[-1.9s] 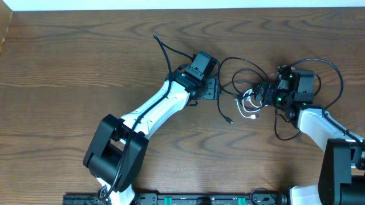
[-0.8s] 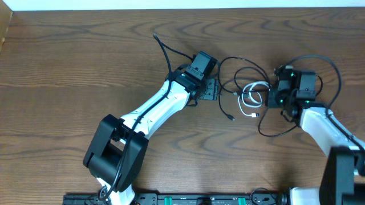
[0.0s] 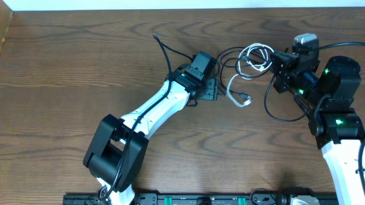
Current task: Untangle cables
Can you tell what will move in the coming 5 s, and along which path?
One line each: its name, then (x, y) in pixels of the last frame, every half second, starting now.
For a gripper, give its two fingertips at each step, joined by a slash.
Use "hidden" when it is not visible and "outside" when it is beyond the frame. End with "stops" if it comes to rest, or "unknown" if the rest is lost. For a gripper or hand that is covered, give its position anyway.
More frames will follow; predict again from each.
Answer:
white cable: (250, 69) (248, 77) (241, 84) (238, 87) (234, 88) (215, 78) (205, 71) (196, 99) (193, 105) (192, 106) (191, 108)
black cable: (255, 81) (255, 90) (252, 95) (250, 98) (247, 99) (239, 96) (235, 92) (226, 99) (222, 102) stops
left gripper: (216, 84)/(216, 96) (223, 82)/(222, 94) (231, 83)/(227, 95) (240, 84)/(234, 94) (236, 83)/(232, 89) (217, 74)/(214, 78) (205, 66)/(202, 69) (208, 68)/(200, 77) (204, 72)/(196, 82) (175, 75)/(167, 84) (165, 78)/(157, 86)
right gripper: (271, 54)/(271, 56) (265, 67)/(264, 70) (256, 77)/(256, 79) (249, 80)/(249, 83) (243, 82)/(243, 85) (249, 78)/(240, 91) (250, 84)/(239, 92) (234, 85)/(224, 92) (222, 84)/(212, 92) (201, 90)/(194, 98) (189, 93)/(184, 100)

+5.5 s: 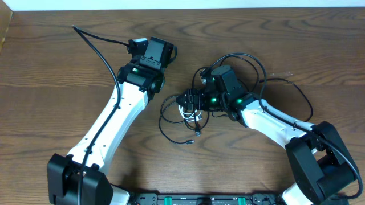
right gripper: (180, 95)/(176, 101) (176, 99)/(172, 104) (176, 99)/(172, 104) (175, 95)/(174, 102) (178, 93)/(179, 104) (181, 95)/(181, 106) (179, 96)/(179, 106) (179, 98)/(180, 108) (184, 100)/(186, 110) (184, 101)/(186, 107) (190, 98)/(192, 103)

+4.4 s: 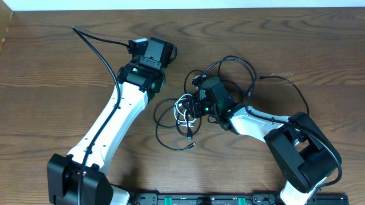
white cable: (185, 109) (185, 110) (185, 110) (194, 102) (196, 101) (196, 101) (195, 101) (192, 102) (194, 98) (200, 95) (209, 91)
black cable: (217, 103) (217, 104) (217, 104) (222, 100) (224, 99) (224, 99) (224, 99) (222, 99) (222, 99) (223, 99) (228, 98)
right gripper: (182, 101)/(185, 108) (189, 99)/(190, 104) (192, 99)/(193, 104) (206, 82)/(208, 87) (221, 67)/(222, 72) (212, 80)/(212, 85) (200, 94)/(200, 100) (196, 95)/(196, 99) (199, 90)/(200, 93) (205, 79)/(205, 82) (214, 66)/(214, 69)

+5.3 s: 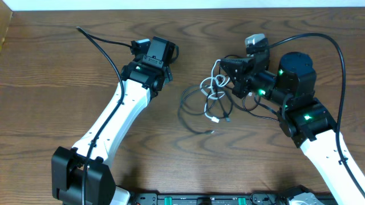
white cable: (214, 88) (206, 78) (217, 87) (203, 87) (206, 87) (213, 86) (209, 90) (208, 95) (210, 110) (206, 114) (206, 115)
black cable: (232, 97) (227, 94) (235, 98) (227, 99) (228, 99) (230, 98) (229, 100) (229, 103) (227, 107) (226, 110) (226, 110)
left gripper: (167, 73)/(163, 83) (168, 72)/(164, 83) (170, 71)/(169, 82) (181, 69)/(182, 81) (192, 74)/(192, 87) (203, 83)/(200, 97) (205, 84)/(200, 98) (203, 84)/(198, 98) (200, 88)/(195, 101) (197, 89)/(192, 102) (189, 84)/(185, 98)
right gripper: (220, 60)/(220, 63) (217, 49)/(217, 51) (216, 56)/(216, 59) (207, 55)/(207, 58) (209, 55)/(209, 58) (213, 55)/(213, 58) (209, 60)/(209, 63) (208, 62)/(208, 65) (212, 63)/(209, 68) (214, 72)/(209, 78) (199, 93)/(194, 99)

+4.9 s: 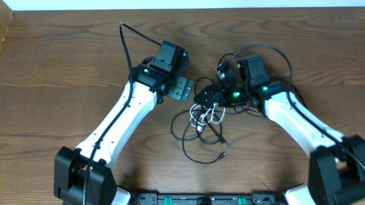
white cable: (206, 114) (207, 115) (207, 115) (206, 115) (206, 115) (204, 116) (198, 106) (198, 77) (200, 89) stops
black cable: (226, 110) (226, 110) (226, 110) (226, 110) (226, 110) (226, 110) (224, 105) (221, 89) (223, 95) stops
left gripper: (190, 85)/(185, 98) (184, 81)/(180, 95) (185, 81)/(181, 95) (185, 81)/(181, 95) (185, 81)/(181, 95) (185, 81)/(181, 95) (185, 81)/(181, 95) (187, 81)/(183, 95) (193, 79)/(189, 92) stops
right gripper: (199, 93)/(194, 100) (201, 92)/(197, 98) (209, 97)/(204, 104) (206, 97)/(202, 106) (201, 99)/(197, 105) (202, 105)/(201, 108) (191, 91)/(191, 93) (192, 69)/(192, 71) (195, 75)/(195, 78) stops

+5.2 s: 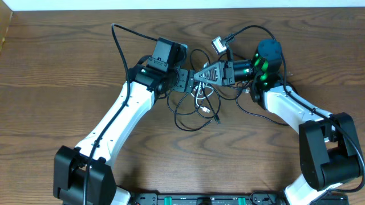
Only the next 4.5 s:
white cable: (202, 89) (204, 90) (201, 88) (198, 82) (213, 74) (227, 65) (231, 67) (231, 72) (225, 81) (219, 91)
black cable: (223, 95) (226, 95) (226, 96) (223, 93) (233, 89) (245, 87) (246, 87) (246, 87) (245, 91) (244, 94)
left gripper: (194, 77)/(190, 91) (194, 79)/(191, 91) (188, 85)/(186, 93) (178, 87)/(177, 91) (177, 88)/(176, 92) (177, 89)/(176, 93) (194, 92)/(197, 100) (206, 102)/(206, 116) (206, 92)/(204, 106) (205, 82)/(202, 97)
right gripper: (193, 75)/(193, 77) (194, 75)/(194, 77) (196, 74)/(196, 76) (204, 67)/(204, 69) (227, 59)/(227, 61) (249, 52)/(249, 55) (248, 52)/(248, 54) (246, 54)/(246, 56) (236, 64)/(237, 67) (227, 75)/(228, 78)

